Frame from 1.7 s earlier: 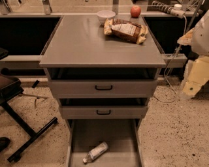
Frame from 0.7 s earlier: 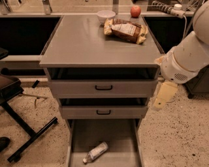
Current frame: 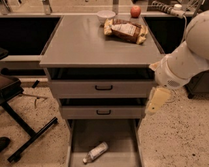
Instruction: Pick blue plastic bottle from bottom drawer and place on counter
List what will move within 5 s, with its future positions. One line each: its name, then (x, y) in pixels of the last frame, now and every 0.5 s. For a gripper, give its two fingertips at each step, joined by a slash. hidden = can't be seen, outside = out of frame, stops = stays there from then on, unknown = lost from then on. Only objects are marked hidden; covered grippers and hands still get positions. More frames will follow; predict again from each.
robot gripper: (149, 67)/(149, 114) (139, 80)/(138, 125) (128, 94)/(127, 137) (121, 104)/(119, 145) (120, 111)/(116, 149) (117, 114)/(111, 150) (116, 117)/(108, 150) (114, 121)/(106, 154) (110, 131)/(103, 162) (108, 130)/(100, 160) (106, 129)/(97, 159)

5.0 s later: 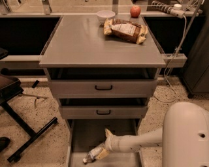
clear plastic bottle with blue label: (96, 152) (96, 152) (96, 152) (96, 152) (96, 152) (96, 152) (96, 152) (96, 152) (96, 152) (97, 151) (98, 144)
robot gripper: (106, 129)/(97, 159) (103, 131)/(95, 160) (100, 133)/(93, 161) (98, 134)/(92, 163) (98, 135)/(91, 163) (98, 137)/(91, 163) (98, 137)/(91, 164) (98, 139)/(91, 163) (96, 142)/(90, 160) (95, 142)/(91, 157) (95, 136)/(91, 149)

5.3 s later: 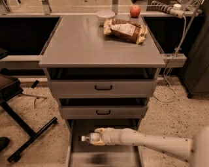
clear plastic bottle with blue label: (98, 138) (97, 135) (96, 131) (87, 121) (72, 113) (68, 107) (64, 102) (69, 81) (77, 57) (81, 55) (85, 53)
robot gripper: (95, 131)/(91, 143) (93, 127)/(90, 140) (91, 123)/(89, 136) (81, 113)/(80, 127) (64, 105)/(64, 120) (59, 99)/(60, 115) (55, 94)/(56, 111) (60, 72)/(61, 89) (68, 47)/(69, 64) (73, 45)/(73, 62) (77, 42)/(76, 59)

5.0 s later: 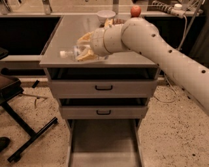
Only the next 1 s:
clear plastic bottle with blue label: (85, 53) (87, 41) (88, 29)
robot gripper: (77, 42)/(76, 59) (91, 33)/(85, 53) (105, 25)/(95, 47)

